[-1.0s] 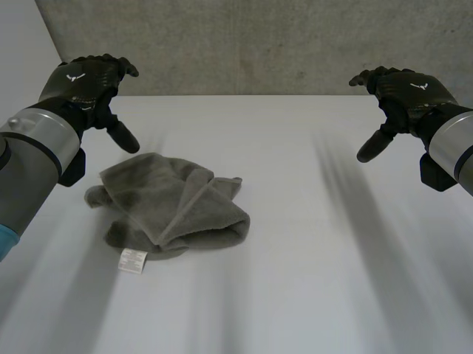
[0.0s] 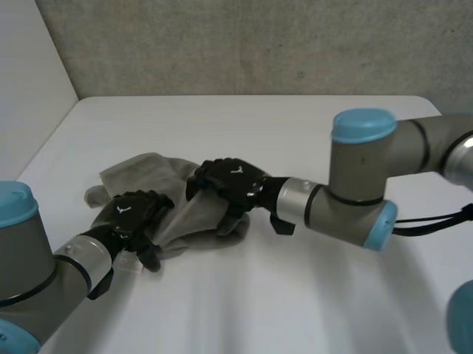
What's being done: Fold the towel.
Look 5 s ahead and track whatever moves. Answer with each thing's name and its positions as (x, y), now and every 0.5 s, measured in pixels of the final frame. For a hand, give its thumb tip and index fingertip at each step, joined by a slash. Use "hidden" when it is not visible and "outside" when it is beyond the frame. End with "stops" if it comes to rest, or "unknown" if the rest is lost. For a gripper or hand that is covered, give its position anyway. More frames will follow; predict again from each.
gray towel: (170, 205) (187, 206) (205, 219) (210, 203) (225, 139) (237, 157) (262, 206) stops
left robot hand: (154, 268)/(171, 205) (172, 216)/(180, 184) (175, 209)/(183, 184) (183, 171)/(190, 145) (156, 97)/(164, 72) (141, 156)/(152, 131) (151, 217)/(158, 195) (151, 220)/(159, 198) (150, 222)/(159, 201) (147, 220)/(155, 199) (146, 221)/(155, 199)
right robot hand: (221, 232)/(188, 198) (265, 184)/(250, 160) (295, 204)/(282, 178) (300, 166)/(286, 139) (310, 103)/(297, 74) (319, 191)/(295, 157) (323, 268)/(290, 229) (299, 242)/(280, 218) (292, 224)/(283, 212) (343, 236)/(323, 220) (351, 234)/(321, 208)

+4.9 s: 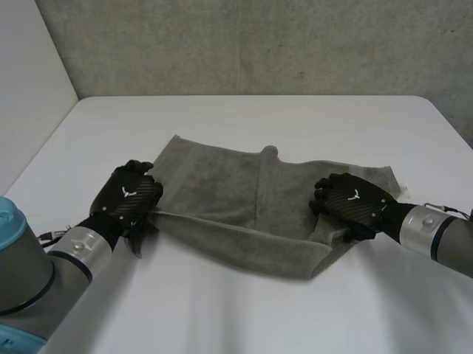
gray towel: (262, 206) (263, 202) (264, 198) (260, 191) (251, 182) (247, 173) (256, 183) (252, 190) (247, 189) stops
left robot hand: (148, 222)/(157, 200) (139, 219)/(147, 197) (130, 216)/(136, 194) (119, 197)/(125, 177) (107, 168)/(113, 150) (93, 141)/(100, 124) (105, 154)/(113, 136) (121, 168)/(129, 150) (120, 174)/(132, 140) (117, 189)/(130, 141) (112, 206)/(124, 152)
right robot hand: (345, 237)/(313, 210) (374, 222)/(351, 201) (402, 206)/(388, 191) (403, 194)/(391, 181) (384, 184)/(371, 172) (386, 166)/(373, 154) (402, 153)/(389, 141) (373, 158)/(361, 144) (369, 170)/(349, 133) (379, 191)/(355, 141) (389, 215)/(366, 167)

